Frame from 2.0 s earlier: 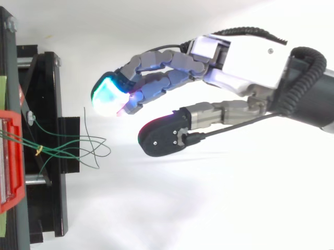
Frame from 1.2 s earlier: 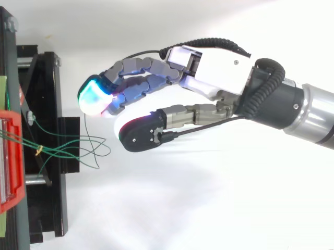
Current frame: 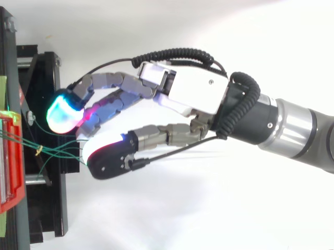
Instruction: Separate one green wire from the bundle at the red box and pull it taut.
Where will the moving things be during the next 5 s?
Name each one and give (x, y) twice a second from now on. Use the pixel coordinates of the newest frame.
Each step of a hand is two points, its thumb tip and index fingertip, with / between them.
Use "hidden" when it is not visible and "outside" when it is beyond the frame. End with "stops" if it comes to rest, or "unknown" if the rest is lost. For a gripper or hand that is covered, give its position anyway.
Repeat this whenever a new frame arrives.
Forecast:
green wire: (62, 149) (57, 167) (56, 179) (59, 178) (63, 172) (70, 158) (81, 128) (80, 132) (81, 133) (85, 135) (86, 138)
green wire: (68, 148) (63, 174) (62, 189) (64, 190) (65, 187) (70, 173) (81, 146) (80, 144) (80, 147) (83, 152) (83, 157)
green wire: (65, 147) (60, 174) (59, 192) (61, 197) (62, 197) (68, 177) (81, 156) (80, 151) (82, 158) (77, 163) (76, 165)
robot hand: (86, 161)/(56, 130) (81, 202)/(41, 171) (79, 221)/(36, 194) (71, 222)/(37, 199) (56, 218)/(37, 200) (57, 187)/(56, 181) (58, 147)/(67, 152) (51, 153)/(65, 154) (48, 158)/(63, 156) (58, 173)/(66, 156) (61, 185)/(65, 159)

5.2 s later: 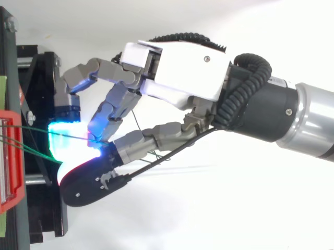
green wire: (86, 139) (89, 134) (86, 116) (86, 121) (88, 120) (88, 118) (87, 117) (87, 116) (86, 115) stops
green wire: (83, 159) (88, 159) (85, 145) (85, 147) (85, 142) (86, 140) (86, 138) (85, 137) (85, 136) (85, 134) (85, 132)
green wire: (76, 164) (76, 183) (70, 183) (65, 190) (63, 182) (64, 183) (65, 184) stops
robot hand: (59, 189)/(64, 161) (76, 194)/(70, 159) (49, 131)/(67, 134) (61, 169)/(69, 146) (50, 139)/(71, 141) (53, 134)/(75, 138) (56, 134)/(77, 136) (58, 135)/(77, 136) (59, 137)/(78, 136) (58, 129)/(77, 132) (58, 124)/(78, 130)

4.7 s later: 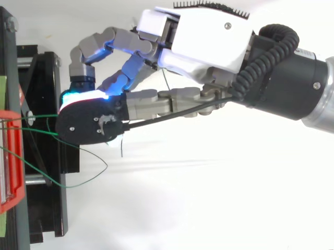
green wire: (86, 113) (86, 112) (88, 109) (89, 110) (91, 111) (93, 111) (94, 112) (92, 113) (89, 113) (88, 117) (87, 122)
green wire: (85, 132) (85, 131) (86, 124) (87, 125) (88, 126) (91, 128) (92, 130) (89, 126) (87, 123) (85, 126) (84, 130)
robot hand: (56, 124)/(77, 130) (59, 124)/(79, 129) (68, 120)/(85, 124) (71, 121)/(86, 124) (74, 121)/(88, 125) (80, 120)/(93, 126) (87, 117)/(100, 127) (94, 116)/(106, 126) (101, 114)/(113, 125) (104, 117)/(113, 128) (106, 122)/(111, 133)

